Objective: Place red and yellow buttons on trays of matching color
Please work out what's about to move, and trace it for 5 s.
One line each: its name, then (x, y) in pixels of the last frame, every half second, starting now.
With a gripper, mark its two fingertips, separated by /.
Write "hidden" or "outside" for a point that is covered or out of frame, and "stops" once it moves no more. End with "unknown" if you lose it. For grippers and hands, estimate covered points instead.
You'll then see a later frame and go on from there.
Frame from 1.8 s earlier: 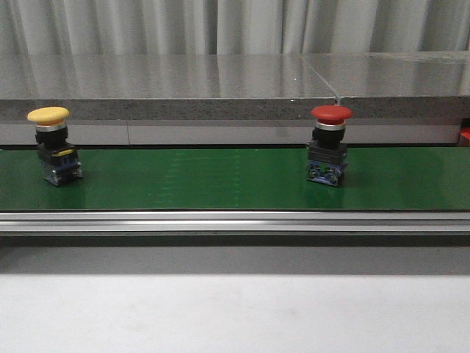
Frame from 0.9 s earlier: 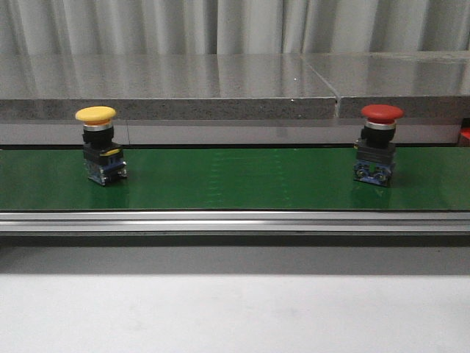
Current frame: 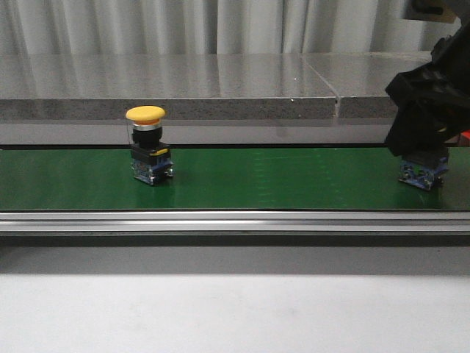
yellow push button: (150, 146) (176, 146) (203, 145) (228, 145) (255, 145) (280, 144) (304, 144) (329, 144) (359, 144) (390, 143) (419, 143)
robot's right gripper: (399, 141)/(423, 140) outside outside outside outside outside outside outside outside (457, 88)/outside (419, 126)/(456, 124)

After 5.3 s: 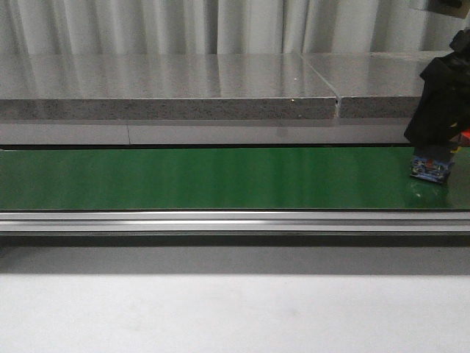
yellow push button: (437, 143) (469, 118) hidden hidden hidden hidden hidden hidden hidden hidden hidden
robot's right gripper: (420, 133)/(440, 133) (457, 106)/outside outside outside outside outside outside outside outside outside outside

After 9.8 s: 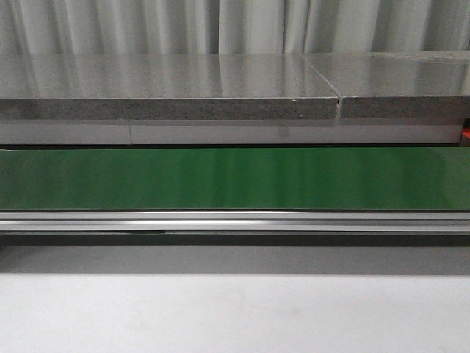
red push button: hidden hidden hidden hidden (3, 144) (21, 143) (44, 143) (71, 142) (101, 142) (128, 141) (149, 142)

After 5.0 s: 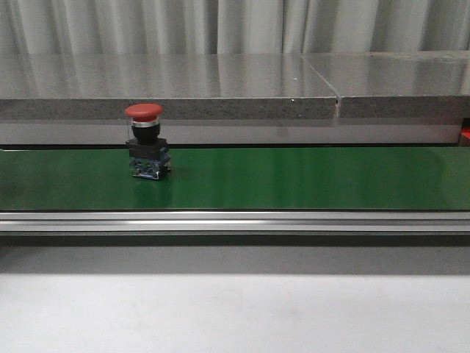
red push button: (148, 142) (173, 141) (199, 141) (226, 141) (254, 141) (279, 141) (304, 141) (330, 141) (357, 140) (381, 140) hidden
yellow push button: hidden hidden hidden hidden (8, 149) (29, 149) (53, 149) (79, 149) (105, 148) (133, 148) (159, 148)
robot's right gripper: outside outside outside outside outside outside outside outside (403, 104)/(455, 101) (365, 135)/(410, 131) (402, 93)/(426, 93)

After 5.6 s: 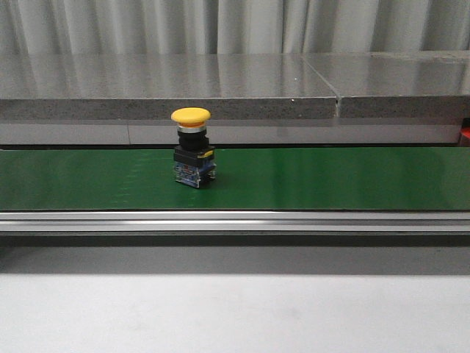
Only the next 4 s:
yellow push button: (193, 148) (221, 148) (247, 147) (272, 147) (297, 147) (326, 147) (357, 147) (385, 147) (413, 146)
robot's right gripper: outside outside outside outside outside outside outside (441, 131)/outside (397, 135)/(433, 131)

